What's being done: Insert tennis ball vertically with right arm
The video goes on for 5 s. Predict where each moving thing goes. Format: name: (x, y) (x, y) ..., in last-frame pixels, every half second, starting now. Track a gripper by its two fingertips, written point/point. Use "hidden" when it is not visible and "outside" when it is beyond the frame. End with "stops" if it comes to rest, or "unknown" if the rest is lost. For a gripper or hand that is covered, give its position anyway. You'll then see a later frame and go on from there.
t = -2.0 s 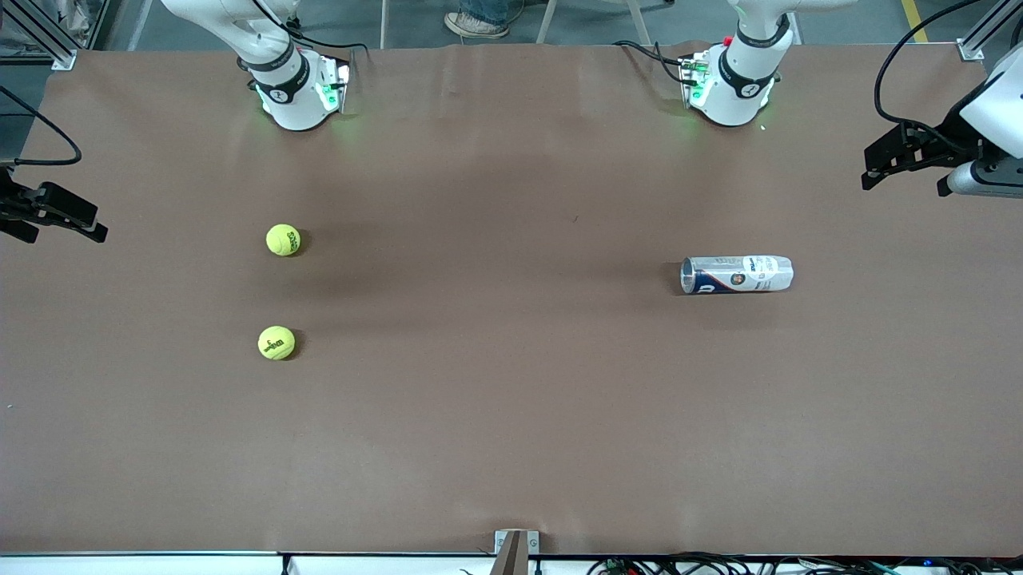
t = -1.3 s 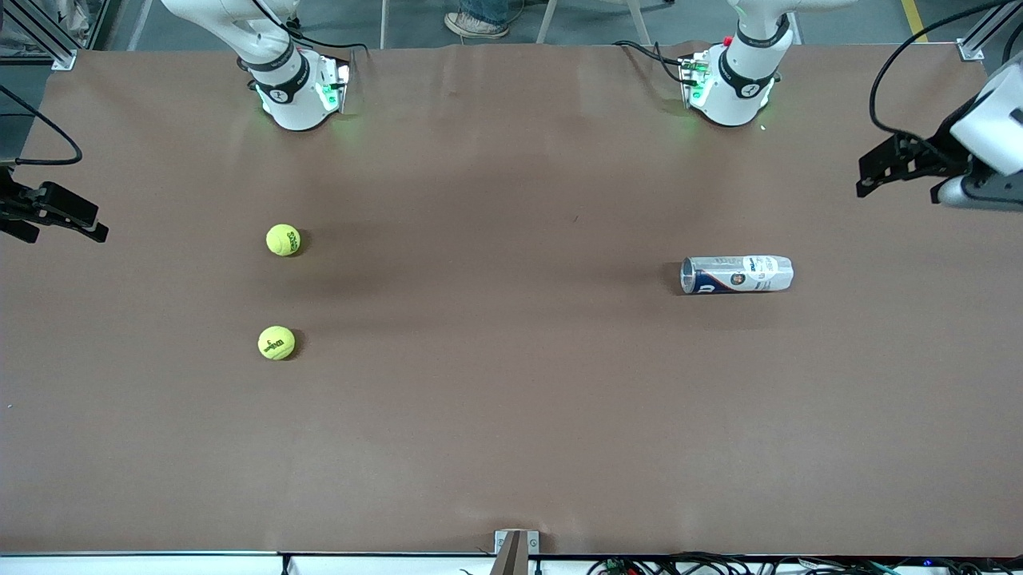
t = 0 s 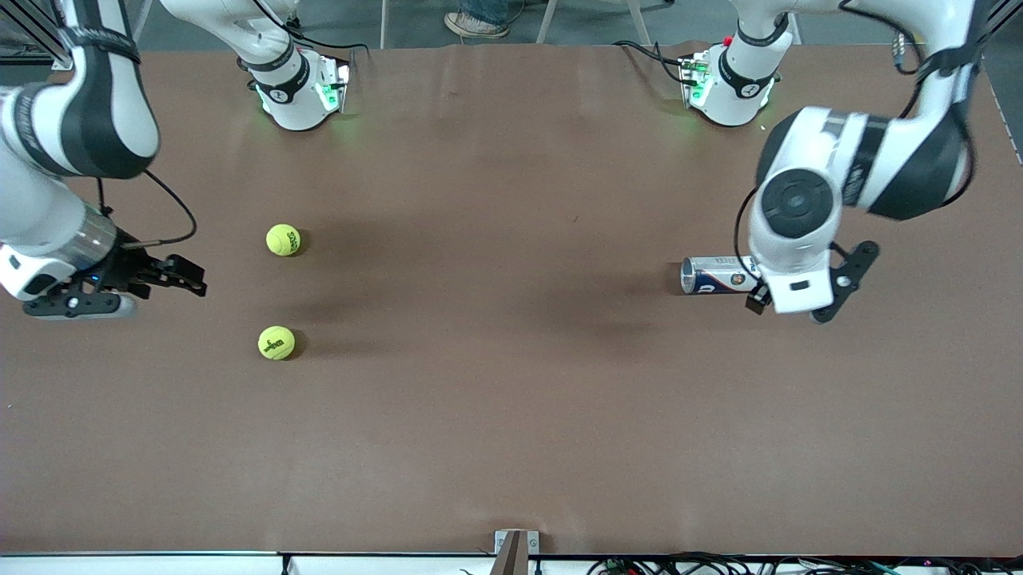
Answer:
yellow tennis ball: (277, 342) (277, 342) (277, 342) (277, 342) (277, 342) (277, 342) (276, 342) (274, 348) (258, 344) (237, 331) (233, 321)
white and blue tennis ball can: (737, 275) (737, 275) (737, 275) (737, 275) (737, 275) (737, 275) (737, 273) (735, 273) (727, 286) (664, 291) (584, 289)
robot's left gripper: (765, 300)/(795, 256) (759, 308)/(767, 263) (753, 299)/(751, 257) (750, 291)/(743, 251) (749, 286)/(745, 247) (746, 287)/(742, 248) (742, 288)/(738, 251) (742, 286)/(739, 255) (735, 301)/(732, 268) (683, 313)/(681, 277) (583, 311)/(585, 274)
robot's right gripper: (151, 294)/(203, 292) (204, 322)/(252, 318) (232, 344)/(277, 340) (248, 343)/(291, 338) (249, 345)/(292, 340) (254, 349)/(296, 344) (262, 350)/(291, 347) (260, 355)/(289, 352) (246, 352)/(277, 348) (224, 334)/(257, 331) (214, 330)/(248, 328)

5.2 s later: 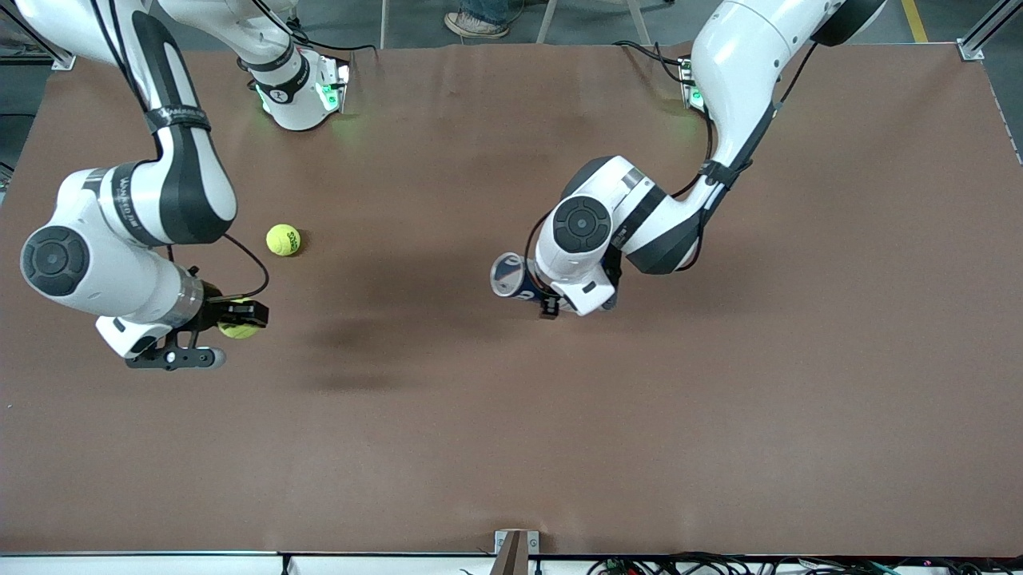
yellow tennis ball: (240, 318) (323, 298) (385, 276) (405, 264) (417, 269) (429, 274) hidden hidden hidden hidden hidden
white and blue tennis ball can: (540, 286) (481, 278) (465, 281) (463, 286) stops
robot's left gripper: (546, 306)/(551, 269) (488, 300)/(495, 264) (468, 306)/(476, 270) (466, 311)/(473, 276) stops
robot's right gripper: (228, 322)/(262, 322) (309, 299)/(343, 306) (375, 272)/(406, 284) (393, 263)/(425, 274) (404, 269)/(437, 279) (405, 267)/(445, 278) (390, 268)/(437, 281) (254, 269)/(304, 277) (186, 273)/(232, 274) (205, 267)/(245, 266) (235, 251)/(274, 250)

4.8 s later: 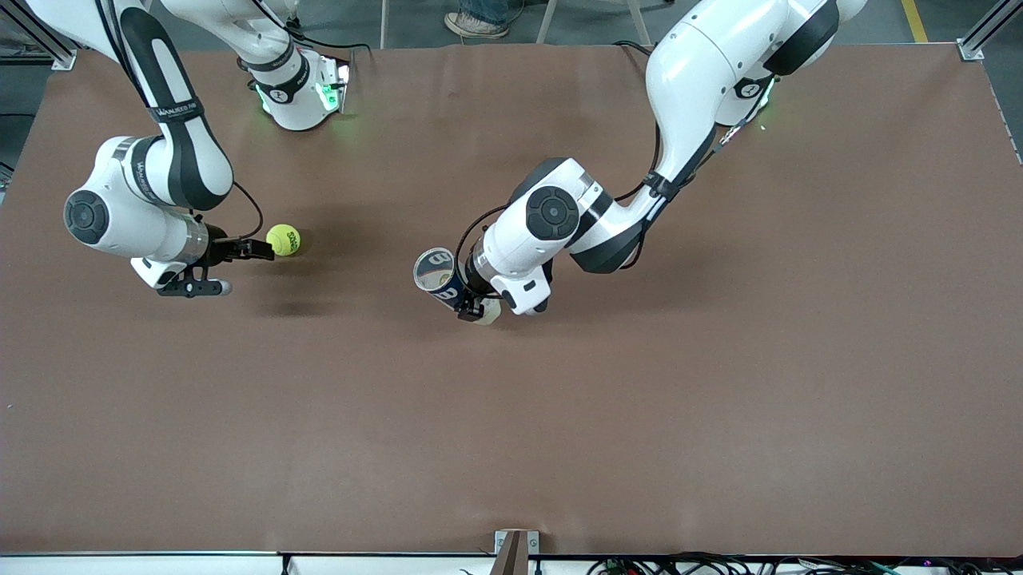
yellow tennis ball: (283, 240) (283, 240) (283, 240) (283, 240) (281, 240) (274, 240) (263, 242) (268, 245) (329, 244) (398, 260) (427, 268)
robot's right gripper: (231, 256)/(270, 255) (243, 244)/(281, 242) (250, 245)/(287, 243) (257, 246)/(293, 245) (260, 247)/(295, 245) (269, 245)/(294, 244) (265, 246)/(290, 244) (240, 256)/(271, 255) (314, 248)/(347, 254) (385, 266)/(417, 275) (409, 267)/(440, 277)

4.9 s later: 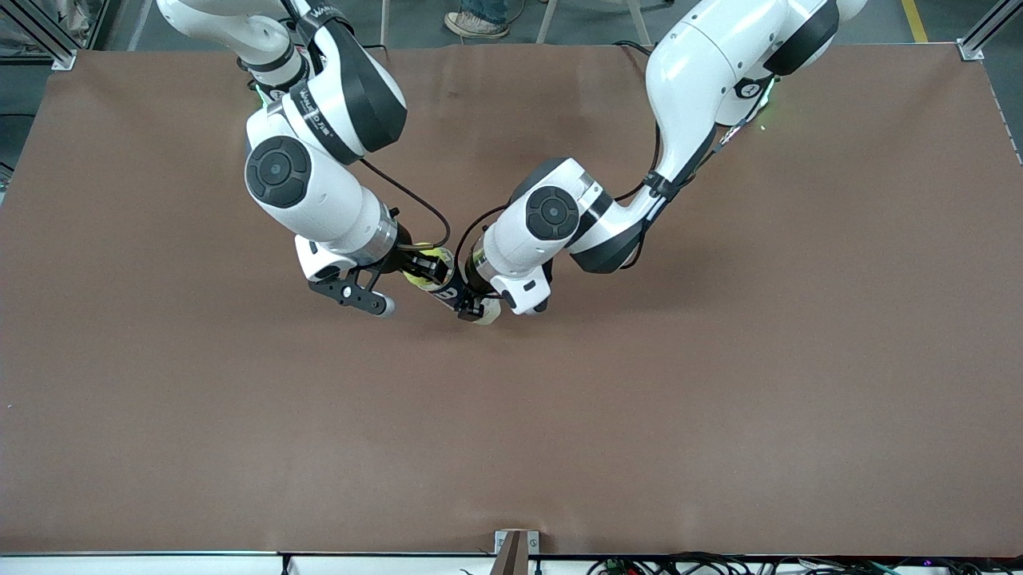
yellow tennis ball: (425, 267) (433, 274) (446, 284) (427, 273) (422, 270) (423, 270) (425, 270) (429, 270) stops
white and blue tennis ball can: (457, 286) (457, 286) (457, 286) (433, 276) (428, 273) (429, 272) stops
robot's left gripper: (460, 310)/(465, 277) (460, 310)/(465, 277) (460, 311)/(466, 277) (445, 303)/(450, 269) (412, 293)/(416, 259) (425, 296)/(428, 264) (431, 295)/(434, 264) (434, 296)/(438, 264) (443, 304)/(448, 264) (451, 303)/(457, 264) (464, 308)/(472, 268)
robot's right gripper: (407, 268)/(438, 278) (404, 266)/(443, 280) (366, 246)/(415, 262) (222, 208)/(273, 220) (104, 202)/(159, 207) (25, 213)/(90, 219) outside/(63, 239) outside/(44, 242) (15, 242)/(90, 242) (31, 230)/(104, 230) (28, 222)/(100, 223)

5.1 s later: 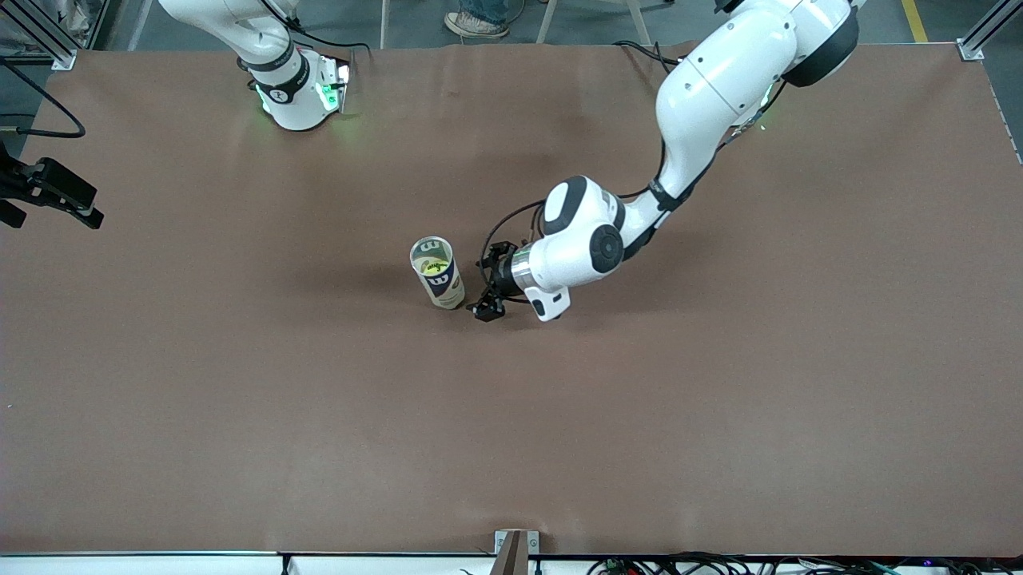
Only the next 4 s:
robot's left gripper: (470, 309)/(479, 269) (556, 315)/(577, 277) (647, 348)/(682, 318) (739, 343)/(787, 328) (796, 291)/(855, 291) (821, 240)/(888, 242) (829, 211)/(897, 212) (841, 183)/(911, 183) (849, 162)/(922, 163)
robot's right gripper: (27, 222)/(99, 223) (30, 227)/(101, 228) (26, 227)/(103, 228) (20, 227)/(95, 229) (20, 227)/(90, 229) (26, 227)/(96, 228) (27, 228)/(98, 228) (51, 229)/(122, 226) (51, 228)/(122, 226)

